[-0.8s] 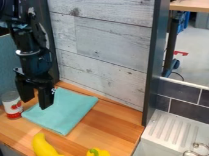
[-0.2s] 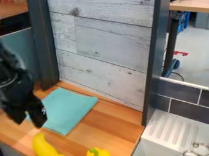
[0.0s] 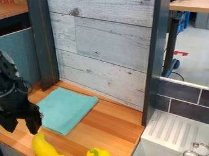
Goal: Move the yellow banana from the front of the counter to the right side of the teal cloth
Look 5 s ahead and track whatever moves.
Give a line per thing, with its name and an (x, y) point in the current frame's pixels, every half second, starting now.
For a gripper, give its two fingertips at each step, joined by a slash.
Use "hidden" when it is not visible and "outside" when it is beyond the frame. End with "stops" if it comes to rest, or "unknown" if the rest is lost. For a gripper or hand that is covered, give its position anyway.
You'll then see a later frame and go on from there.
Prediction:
yellow banana: (46, 150) (46, 150) (46, 150) (43, 150) (40, 149) (50, 116) (89, 104) (109, 108) (99, 111) (100, 117) (100, 121)
black robot gripper: (11, 132)/(34, 134) (16, 136)/(41, 135) (19, 144)/(45, 142) (22, 153)/(46, 152) (28, 155)/(47, 155) (40, 118)/(56, 123) (79, 105)/(93, 110) (99, 108)/(111, 112) (91, 111)/(102, 115) (91, 118)/(102, 122) (91, 122)/(102, 127)

